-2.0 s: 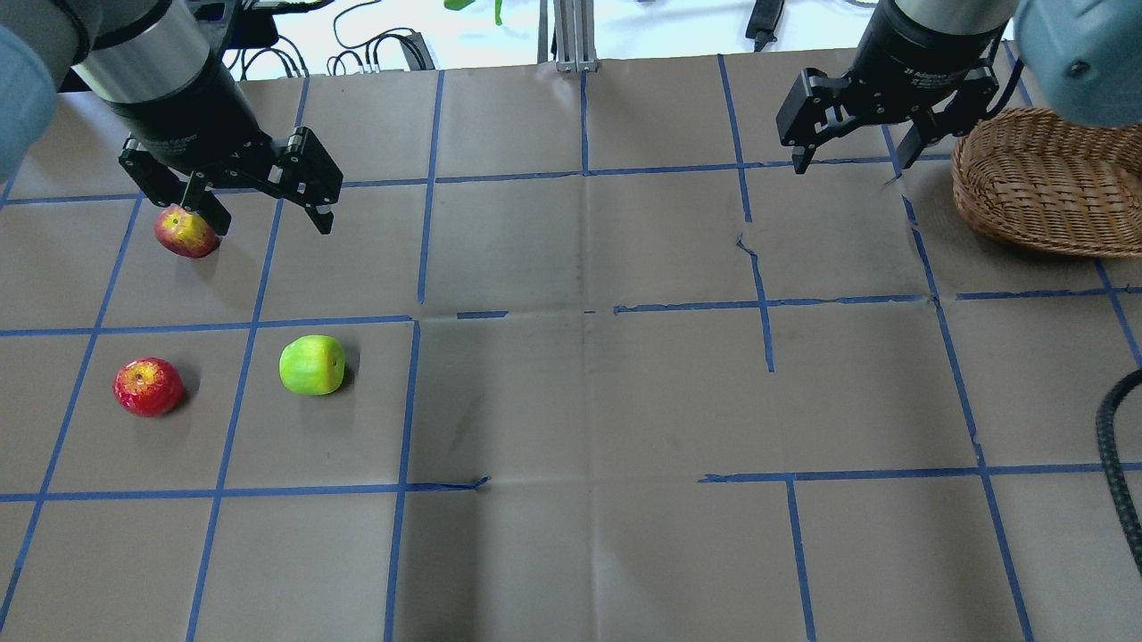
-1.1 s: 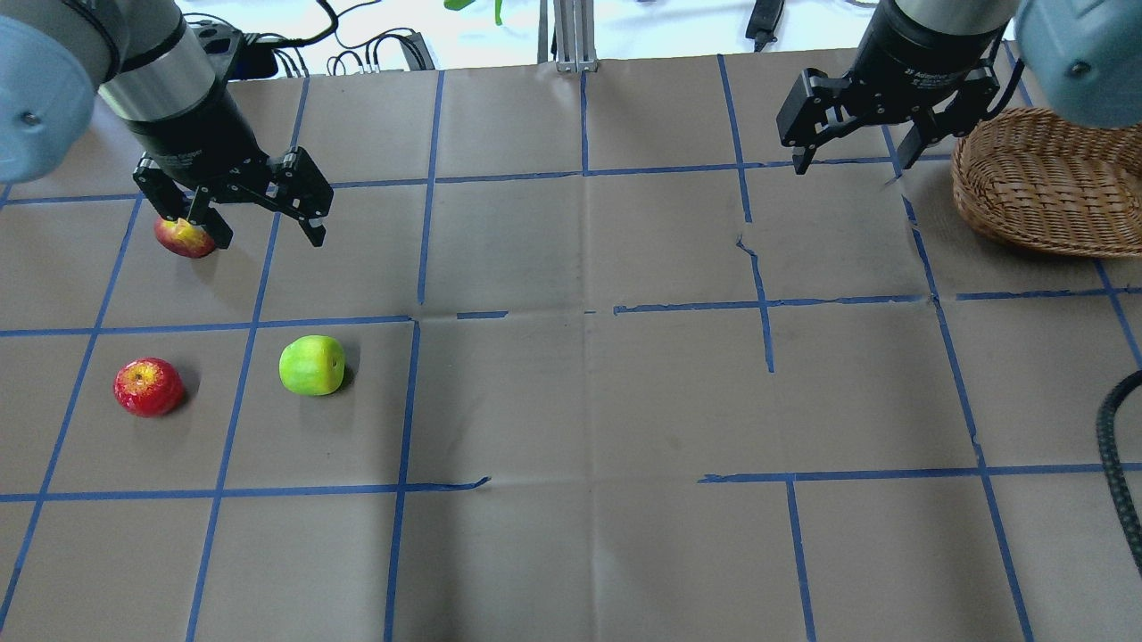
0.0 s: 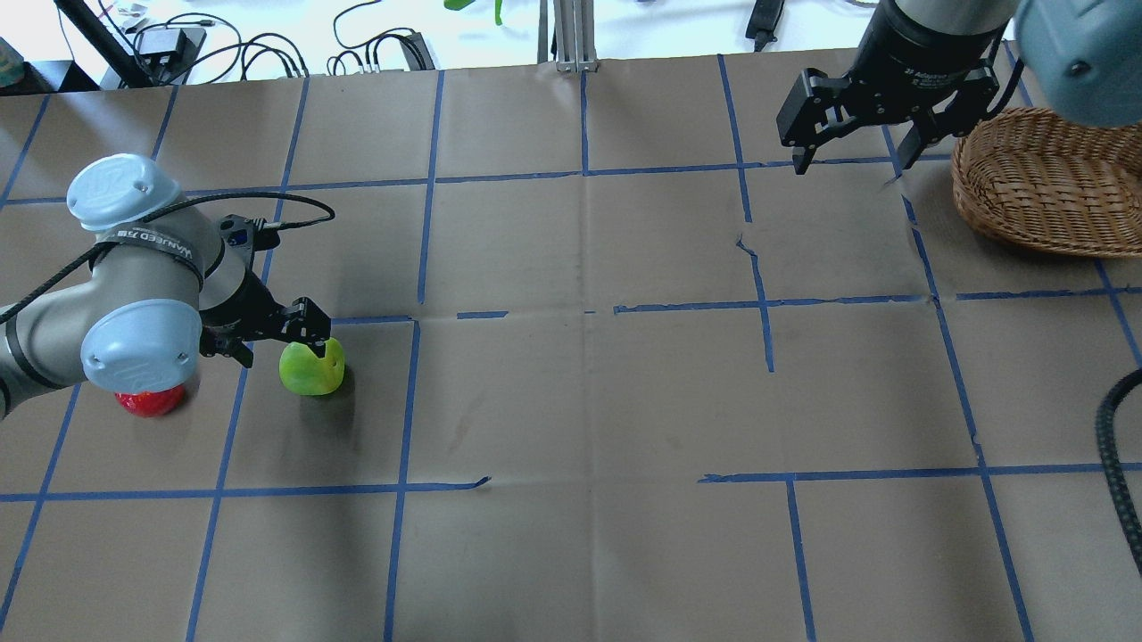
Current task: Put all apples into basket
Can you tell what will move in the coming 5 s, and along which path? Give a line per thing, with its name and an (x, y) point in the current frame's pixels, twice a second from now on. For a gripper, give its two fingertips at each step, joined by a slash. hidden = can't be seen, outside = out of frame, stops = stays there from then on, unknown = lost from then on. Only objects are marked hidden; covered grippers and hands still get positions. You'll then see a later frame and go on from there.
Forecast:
green apple: (312, 366) (312, 366) (312, 366) (312, 366) (312, 366) (374, 326) (463, 269) (563, 269) (573, 293) stops
robot's left gripper: (256, 358)/(322, 349) (258, 375)/(324, 363) (268, 366)/(334, 356) (275, 364)/(338, 356) (289, 369)/(340, 362) (309, 332)/(358, 328) (439, 260)/(489, 268) (545, 264)/(589, 273) (546, 290)/(599, 301) (513, 255)/(580, 265) (253, 239)/(327, 239)
robot's right gripper: (801, 166)/(897, 162) (801, 166)/(896, 162) (801, 166)/(896, 162) (800, 166)/(896, 162) (801, 166)/(897, 162) (801, 167)/(896, 162) (802, 166)/(897, 162) (802, 166)/(898, 162) (801, 168)/(897, 163) (785, 195)/(873, 191) (730, 234)/(806, 234)

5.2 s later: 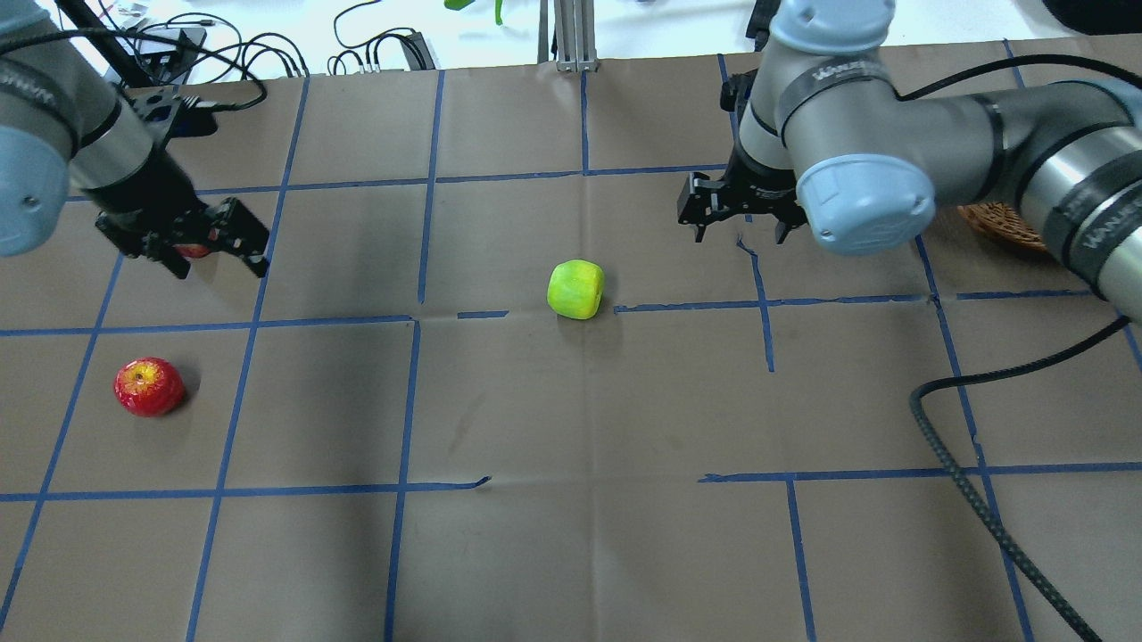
green apple: (575, 289) (575, 289) (575, 289) (575, 289) (575, 289) (698, 243) (825, 195) (979, 170) (1050, 174) (1098, 181) (1133, 190)
red apple: (148, 387) (148, 387) (148, 387) (148, 387) (148, 387) (159, 367) (171, 346) (320, 305) (430, 291) (517, 285) (582, 283)
robot's left gripper: (189, 273)/(261, 272) (114, 339)/(181, 341) (91, 346)/(155, 351) (102, 355)/(164, 358) (115, 370)/(175, 373) (119, 384)/(173, 385) (115, 367)/(170, 368) (286, 284)/(341, 305) (489, 253)/(533, 286) (567, 244)/(606, 277) (567, 267)/(605, 299)
robot's right gripper: (697, 236)/(771, 238) (589, 230)/(658, 238) (533, 256)/(597, 267) (539, 284)/(600, 295) (551, 295)/(596, 303) (589, 258)/(636, 265) (769, 200)/(820, 200) (965, 182)/(1014, 172) (1079, 171)/(1125, 157) (1136, 185)/outside (1136, 200)/outside

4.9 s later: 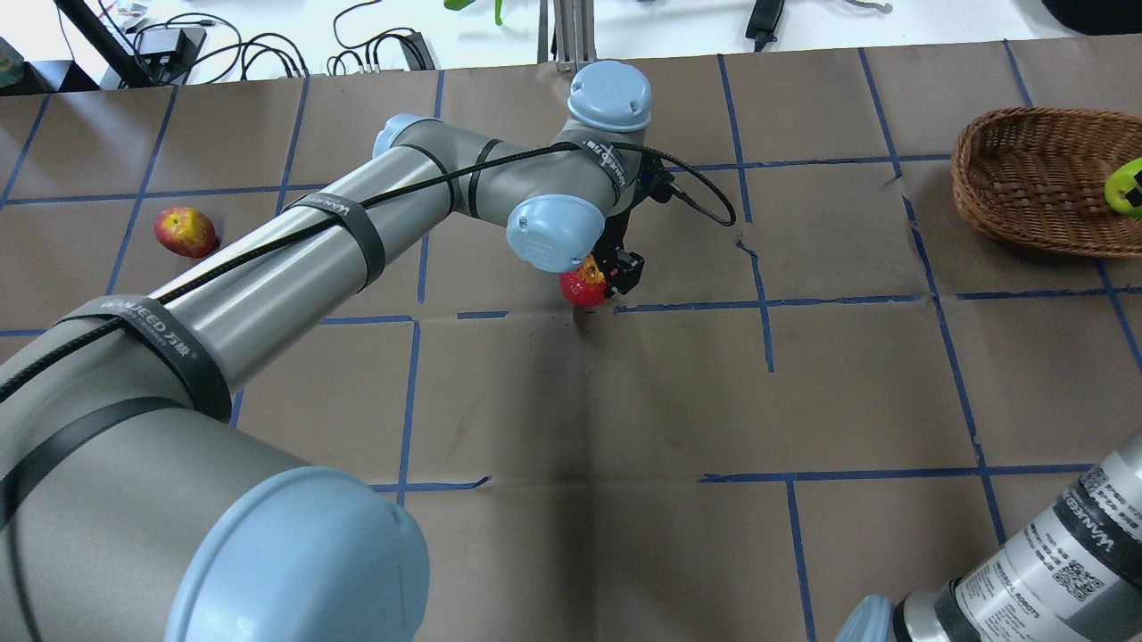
red apple: (583, 280) (579, 294) (578, 296) (578, 296) (578, 296) (578, 296) (578, 296) (578, 296) (581, 289) (625, 252) (781, 188)
red-yellow apple: (186, 230) (186, 230) hidden (186, 230) (186, 230) (186, 230) (186, 230) (186, 230) (181, 228) (176, 218) (251, 192)
robot's left gripper: (570, 258)/(608, 291) (558, 271)/(602, 308) (531, 230)/(583, 269) (300, 191)/(361, 211) (142, 208)/(204, 208) (136, 195)/(195, 200) (127, 198)/(184, 201) (139, 216)/(195, 216) (147, 234)/(201, 233) (148, 220)/(186, 220) (202, 184)/(244, 187)
robot's right gripper: (1136, 200)/outside (1139, 189)/outside (1069, 153)/(1129, 137) (912, 165)/(981, 156) (735, 184)/(808, 180) (599, 217)/(666, 209) (537, 265)/(602, 259) (548, 303)/(610, 296) (559, 307)/(613, 301) (584, 267)/(635, 264) (755, 197)/(810, 193)

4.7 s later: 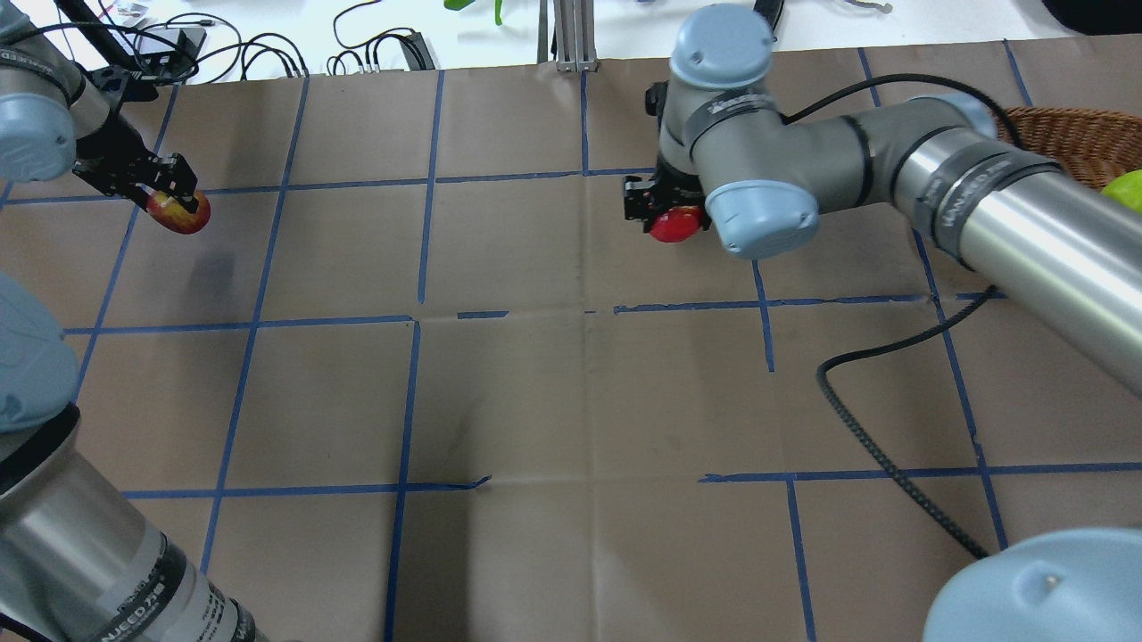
red apple: (674, 214) (869, 169) (1002, 154) (1052, 166) (1062, 189) (1065, 198) (1065, 200) (1065, 200) hidden (1065, 200) (1065, 200)
red-yellow apple: (177, 207) (326, 190) (516, 250) (582, 276) (587, 282) (587, 282) (587, 282) (587, 282) (587, 282) (587, 282) (601, 268)
robot's left gripper: (154, 208)/(193, 208) (308, 175)/(349, 185) (527, 239)/(564, 260) (564, 267)/(600, 287) (555, 255)/(607, 284) (475, 184)/(538, 211) (250, 179)/(334, 189) (215, 280)/(309, 276) (213, 250)/(308, 245) (226, 227)/(319, 223) (231, 228)/(324, 225)
robot's right gripper: (647, 228)/(700, 227) (850, 182)/(904, 175) (1001, 170)/(1052, 154) (1038, 179)/(1084, 164) (1047, 209)/(1093, 197) (1052, 196)/(1111, 180) (945, 158)/(1008, 143) (735, 156)/(804, 155) (602, 198)/(666, 207) (561, 241)/(623, 250) (561, 274)/(618, 281)

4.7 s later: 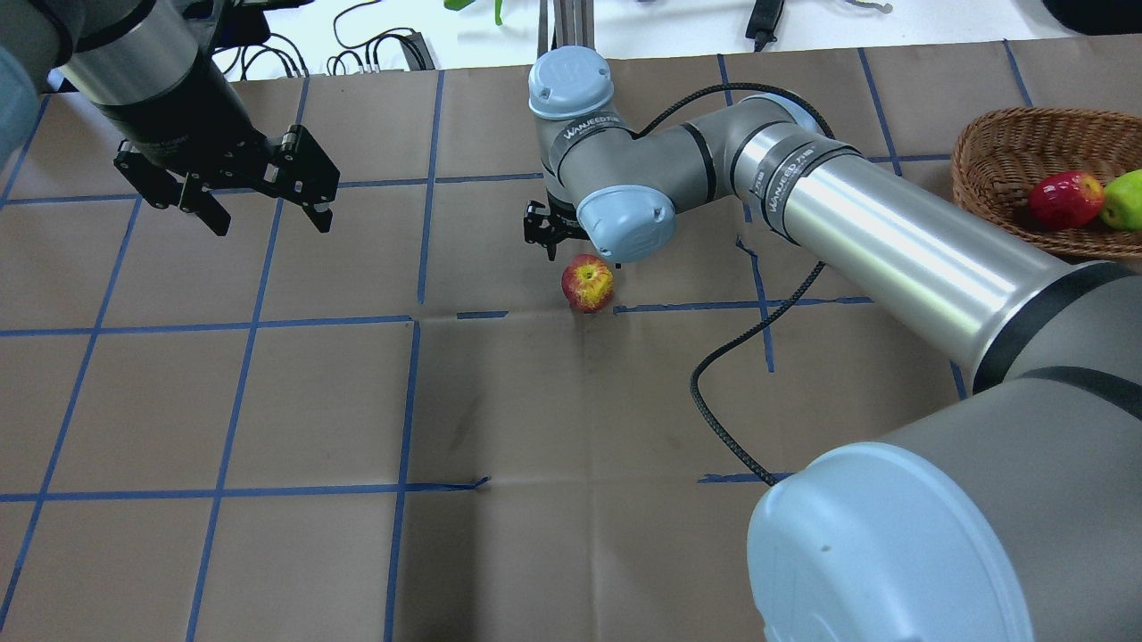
red-yellow apple: (587, 282) (614, 256) (641, 231) (798, 180) (976, 150) (1031, 163) (1026, 189) (1015, 200) stops
robot's right gripper: (557, 256)/(617, 264) (564, 285)/(619, 291) (594, 251)/(637, 255) (776, 179)/(825, 178) (960, 160)/(1006, 147) (1015, 176)/(1056, 163) (1004, 200)/(1042, 188) (1014, 181)/(1074, 164) (1041, 149)/(1116, 133) (1022, 157)/(1118, 147) (832, 162)/(933, 162)

